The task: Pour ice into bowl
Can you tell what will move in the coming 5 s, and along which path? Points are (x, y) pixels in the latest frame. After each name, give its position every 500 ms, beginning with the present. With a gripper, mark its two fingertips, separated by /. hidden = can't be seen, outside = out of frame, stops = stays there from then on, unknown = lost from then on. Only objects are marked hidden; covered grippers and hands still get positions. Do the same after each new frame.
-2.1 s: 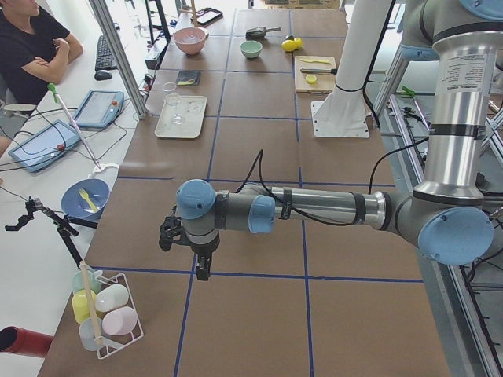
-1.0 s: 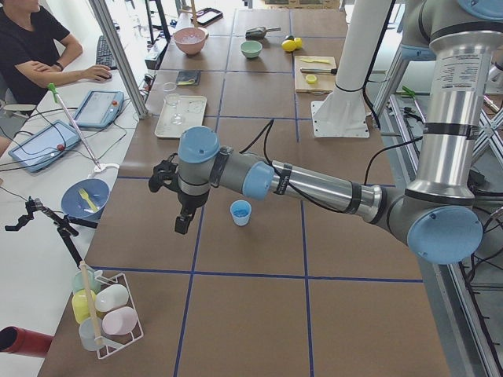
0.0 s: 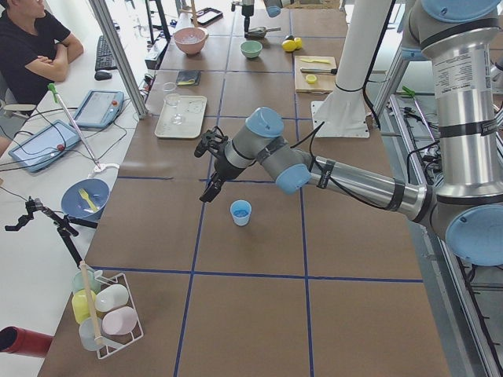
light blue cup: (240, 213) (240, 213) (240, 213) (240, 213) (240, 213) (240, 213) (240, 213) (240, 212) (238, 210) (237, 204) (235, 185)
green bowl: (251, 50) (251, 50) (252, 50) (249, 49) (241, 47) (243, 64) (245, 82) (247, 95) (249, 103) (250, 113) (249, 128)
left gripper: (204, 202)/(203, 200) (211, 201)/(208, 198) (217, 199)/(214, 197) (227, 202)/(224, 198) (244, 210)/(240, 206) (246, 217)/(243, 205) (246, 223)/(246, 203) (244, 225)/(245, 201) (238, 222)/(241, 201) (234, 216)/(237, 196) (231, 198)/(234, 178)
right gripper: (246, 34)/(246, 31) (248, 39)/(248, 36) (251, 43)/(251, 40) (250, 46)/(250, 43) (243, 44)/(243, 41) (246, 60)/(246, 57) (249, 78)/(249, 75) (251, 90)/(251, 87) (252, 98)/(252, 95) (253, 108)/(253, 104) (252, 122)/(252, 119)

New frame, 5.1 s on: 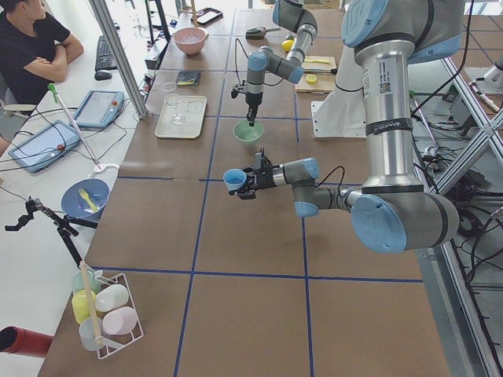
light blue cup: (234, 181) (228, 168) (232, 153) (236, 138) (239, 129) (238, 129) (238, 131) (238, 132) (238, 133) (239, 128) (240, 124)
left gripper: (230, 193)/(233, 173) (223, 181)/(227, 162) (226, 162)/(229, 148) (229, 144)/(232, 133) (232, 132)/(234, 125) (232, 127)/(236, 130) (233, 124)/(237, 135) (236, 123)/(238, 139) (238, 121)/(239, 143) (238, 117)/(240, 138) (238, 112)/(242, 133)
right gripper: (251, 126)/(251, 123) (246, 128)/(247, 124) (244, 116)/(245, 113) (242, 105)/(243, 101) (242, 101)/(243, 97) stops

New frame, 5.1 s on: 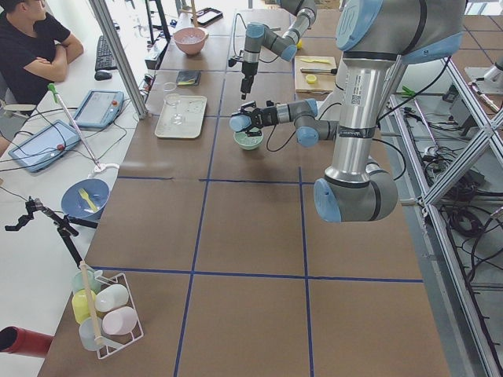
light blue cup: (240, 123) (242, 135) (243, 148) (243, 160) (241, 173) (239, 186) (236, 196) (236, 196) (235, 195) (235, 196) (235, 203)
left gripper: (238, 111)/(242, 132) (237, 129)/(240, 140) (235, 147)/(239, 148) (233, 164)/(237, 156) (232, 180)/(237, 168) (231, 196)/(236, 179) (230, 210)/(235, 188) (230, 209)/(234, 188) (229, 209)/(234, 187) (229, 210)/(233, 188) (229, 216)/(233, 195)
right gripper: (244, 100)/(244, 96) (244, 101)/(245, 97) (245, 101)/(246, 97) (246, 102)/(247, 98) (248, 105)/(249, 101) (250, 107)/(251, 103) (252, 110)/(252, 106) (251, 118)/(251, 114) (249, 126)/(250, 122) (248, 132)/(249, 128) (248, 128)/(249, 124)

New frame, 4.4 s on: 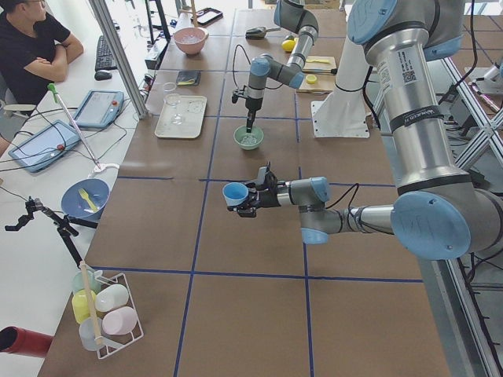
light blue cup: (235, 195) (235, 201) (234, 208) (237, 210) (240, 211) (241, 213) stops
green bowl: (248, 137) (248, 133) (247, 129) (247, 116) (246, 104) (246, 95) (249, 85) (257, 74) (262, 64) (261, 59) (259, 54)
left gripper: (229, 209)/(233, 187) (229, 215)/(233, 193) (229, 220)/(233, 200) (231, 222)/(236, 201) (234, 223)/(238, 202) (237, 225)/(240, 203) (236, 220)/(240, 198) (232, 204)/(237, 184) (218, 181)/(224, 164) (207, 176)/(211, 163) (198, 177)/(200, 168)
right gripper: (248, 133)/(249, 129) (248, 129)/(249, 125) (248, 125)/(248, 121) (248, 113)/(249, 110) (248, 100)/(249, 97) (247, 92)/(247, 89) (250, 82)/(250, 79) (258, 71)/(258, 68) (261, 61)/(261, 58) (260, 52)/(260, 49) (258, 44)/(258, 41)

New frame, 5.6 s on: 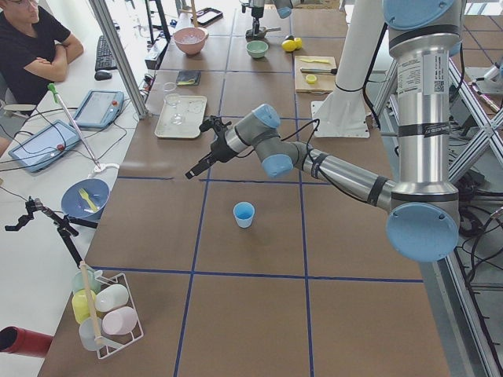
left gripper: (188, 177)/(186, 174) (178, 196)/(176, 192) (169, 215)/(165, 210) (191, 252)/(189, 248) (211, 282)/(211, 279) (210, 281)/(210, 279) (209, 280)/(209, 278) (208, 280)/(208, 277) stops

